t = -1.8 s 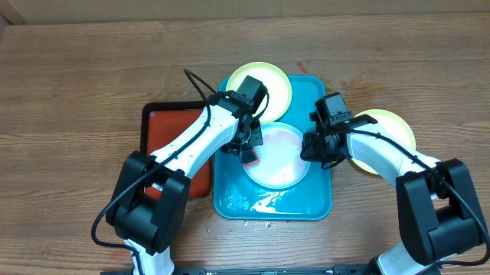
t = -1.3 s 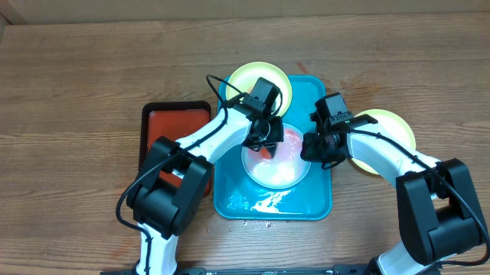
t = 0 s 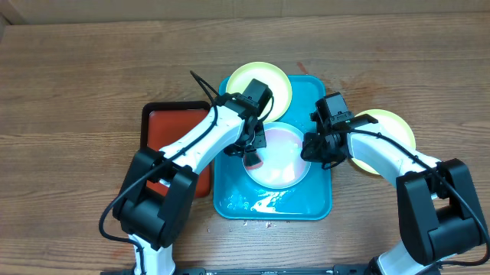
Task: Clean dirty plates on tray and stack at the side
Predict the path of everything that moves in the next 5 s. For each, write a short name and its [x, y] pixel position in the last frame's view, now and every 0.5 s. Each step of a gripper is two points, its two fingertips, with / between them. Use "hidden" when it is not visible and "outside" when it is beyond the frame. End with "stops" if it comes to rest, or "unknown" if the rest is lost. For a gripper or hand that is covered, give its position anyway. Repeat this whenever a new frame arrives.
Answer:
light blue plate: [276, 155] [276, 155] [276, 155] [256, 142] [211, 121] [185, 116] [180, 120] [181, 122] [184, 119] [186, 113] [184, 121]
green and red sponge: [253, 160] [217, 163] [182, 166] [181, 164] [181, 163] hidden hidden hidden hidden hidden hidden
robot's left gripper: [247, 148]/[247, 148] [204, 137]/[204, 137] [177, 158]/[182, 156] [143, 138]/[170, 124] [109, 146]/[150, 120] [105, 151]/[146, 126] stops
robot's right gripper: [310, 157]/[310, 157] [310, 158]/[311, 158] [310, 158]/[310, 158] [308, 142]/[308, 142] [240, 111]/[240, 111] [235, 107]/[235, 107] [225, 118]/[225, 118] [226, 120]/[226, 120] [228, 116]/[228, 116] stops

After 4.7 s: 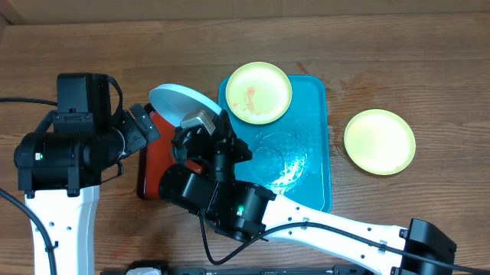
light blue plate: [186, 113] [182, 126] [309, 74] [374, 120] [373, 121] [375, 128] [376, 132] [378, 138] [379, 146] stops
yellow plate: [259, 92] [259, 92] [259, 92] [259, 92] [259, 92] [259, 92] [259, 92] [259, 92] [259, 92] [261, 98] [264, 105]
robot's right gripper: [230, 112]/[230, 112] [232, 117]/[232, 117] [344, 91]/[344, 91] [421, 157]/[421, 157] [373, 131]/[389, 141] [371, 110]/[371, 110] [377, 154]/[377, 154] [372, 177]/[372, 177] [346, 93]/[362, 96] [293, 87]/[314, 87] [297, 105]/[297, 105]

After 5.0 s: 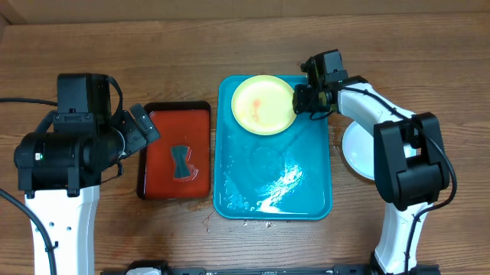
yellow plate: [264, 105] [268, 127] [272, 145] stops
green and red sponge: [181, 163] [181, 163] [181, 163] [181, 163] [182, 166] [182, 170] [181, 169] [179, 167] [178, 165] [179, 129] [229, 118]
robot's left gripper: [105, 152]/[146, 126] [105, 152]/[147, 126] [109, 151]/[146, 127] [149, 157]/[174, 146] [182, 161]/[183, 161] [176, 165]/[185, 161] [184, 170]/[184, 170] [172, 150]/[173, 150] [176, 164]/[176, 164] [174, 118]/[174, 118] [228, 95]/[228, 95]
robot's right gripper: [297, 105]/[297, 105] [317, 125]/[317, 125] [306, 151]/[310, 152] [312, 140]/[319, 141] [309, 141]/[316, 142] [309, 143]/[317, 144] [309, 142]/[317, 143] [310, 139]/[318, 139] [308, 132]/[318, 133] [306, 140]/[317, 141] [306, 150]/[306, 150]

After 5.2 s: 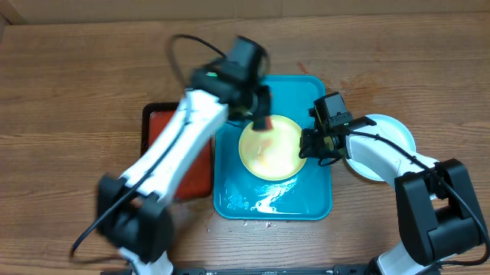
green and red sponge: [262, 121] [260, 131] [258, 141] [284, 151] [263, 165] [247, 149] [280, 146] [273, 163] [248, 154] [220, 138] [182, 158]
robot's left gripper: [261, 112]/[262, 112] [253, 144]/[253, 144] [263, 133]/[263, 133] [291, 146]/[291, 146] [262, 160]/[263, 160] [247, 138]/[247, 138] [287, 138]/[287, 138] [278, 161]/[278, 161] [245, 144]/[246, 144] [217, 128]/[218, 128] [180, 147]/[180, 147]

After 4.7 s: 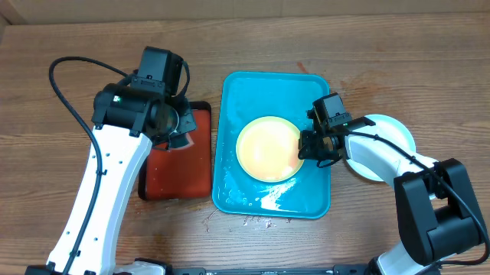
yellow plate: [270, 149] [270, 149] [239, 136] [208, 123] [187, 116] [180, 119] [176, 120] [175, 118] stops
green and red sponge: [179, 140] [184, 170] [183, 168] [183, 166] [183, 165] hidden hidden hidden hidden hidden hidden
robot's left gripper: [176, 127]/[176, 126] [178, 163]/[182, 162] [145, 147]/[165, 136] [100, 135]/[140, 109] [92, 144]/[133, 118] stops
robot's right gripper: [304, 152]/[304, 152] [304, 152]/[304, 152] [305, 129]/[305, 129] [236, 99]/[236, 99] [227, 109]/[227, 109] [220, 115]/[220, 115] [216, 114]/[216, 114] stops

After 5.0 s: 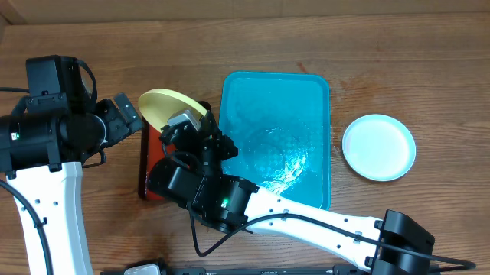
yellow plate: [175, 116] [175, 106] [178, 109] [199, 114] [288, 127] [378, 139] [379, 143] stops
robot's right gripper: [216, 113]/[216, 113] [217, 105]/[217, 105] [218, 105]/[218, 105] [232, 113]/[232, 113] [351, 90]/[351, 90] [402, 165]/[403, 166] [384, 129]/[402, 143] [344, 142]/[378, 146] [354, 139]/[400, 128] [340, 173]/[379, 161] [332, 167]/[369, 152]

